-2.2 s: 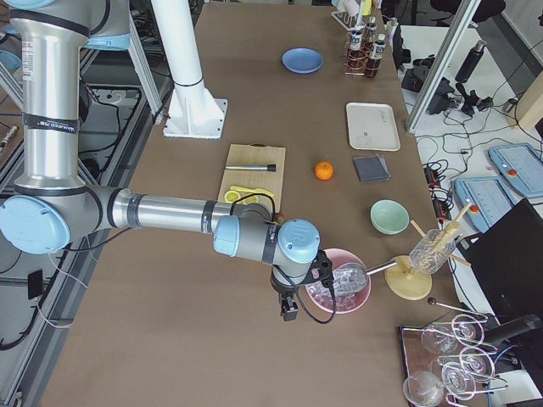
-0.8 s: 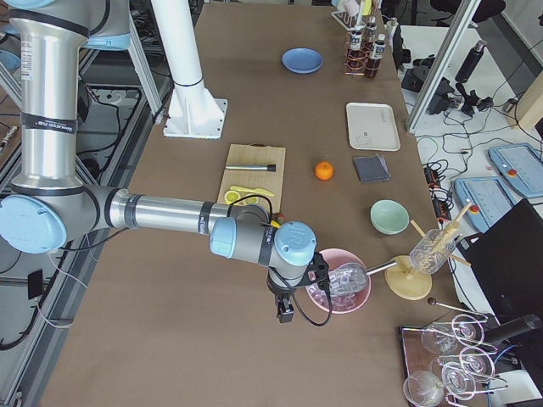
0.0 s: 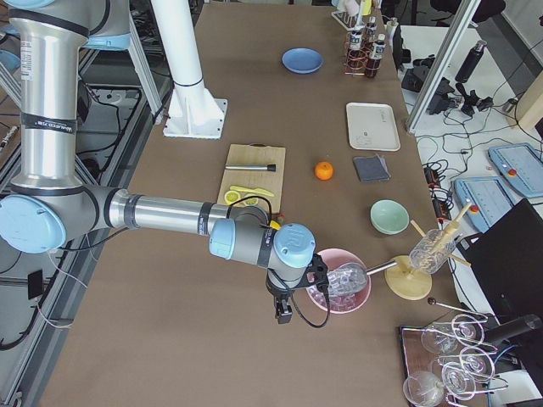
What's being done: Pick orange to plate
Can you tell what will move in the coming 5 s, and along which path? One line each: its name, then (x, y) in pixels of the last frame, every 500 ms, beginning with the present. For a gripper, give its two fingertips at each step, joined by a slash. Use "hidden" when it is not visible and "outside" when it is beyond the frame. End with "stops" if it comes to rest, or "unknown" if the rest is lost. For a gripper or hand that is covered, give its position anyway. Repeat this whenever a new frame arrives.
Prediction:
blue plate: (302, 60) (302, 60) (302, 60) (302, 61) (302, 62) (303, 64) (301, 70) (298, 83) (293, 95) (284, 105) (275, 115)
robot's left gripper: outside/(294, 4) (306, 13)/(303, 19) (307, 37)/(304, 43) (307, 46)/(304, 52) (305, 51)/(303, 56) (304, 54)/(304, 55) (308, 56)/(308, 57) (304, 67)/(304, 68) (280, 94)/(280, 94) (273, 104)/(273, 104) (271, 106)/(271, 106)
robot's right gripper: (273, 283)/(279, 315) (274, 279)/(280, 311) (273, 279)/(279, 310) (272, 280)/(278, 312) (274, 279)/(280, 310) (277, 277)/(284, 308) (295, 258)/(302, 288) (319, 210)/(326, 236) (323, 168)/(328, 190) (323, 159)/(327, 178) (321, 158)/(325, 176)

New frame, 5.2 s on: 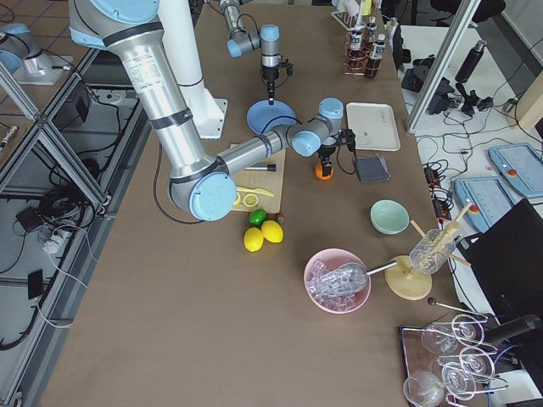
orange: (323, 170) (323, 170) (323, 170) (303, 149) (279, 124) (271, 120) (267, 119) (267, 119) (268, 119) (268, 120) hidden
robot's left gripper: (271, 106)/(271, 106) (271, 102)/(271, 107) (272, 100)/(273, 106) (280, 91)/(281, 98) (293, 74)/(293, 81) (296, 71)/(296, 78) (296, 71)/(296, 78) (296, 71)/(296, 79) (296, 71)/(296, 78) (303, 61)/(302, 69) (311, 33)/(308, 40)
robot's right gripper: (320, 159)/(324, 176) (320, 162)/(324, 178) (319, 165)/(322, 178) (309, 137)/(309, 150) (275, 119)/(274, 130) (265, 114)/(263, 125) (264, 115)/(262, 125) (265, 115)/(263, 126) (267, 111)/(264, 124) (278, 107)/(276, 122) (296, 129)/(296, 147)

